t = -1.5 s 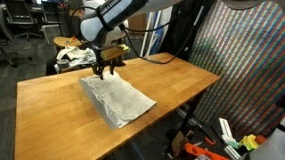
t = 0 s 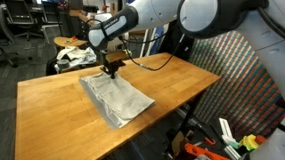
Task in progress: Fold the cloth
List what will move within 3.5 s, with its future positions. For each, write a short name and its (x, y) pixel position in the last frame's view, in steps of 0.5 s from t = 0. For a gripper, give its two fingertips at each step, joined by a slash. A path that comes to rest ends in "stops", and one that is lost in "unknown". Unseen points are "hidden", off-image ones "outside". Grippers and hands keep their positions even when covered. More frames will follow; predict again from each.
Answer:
gripper: (114, 78)/(113, 78) (114, 78)/(112, 78) (120, 70)/(112, 73) (131, 64)/(121, 68) (143, 63)/(132, 66) (147, 58)/(135, 61) stops

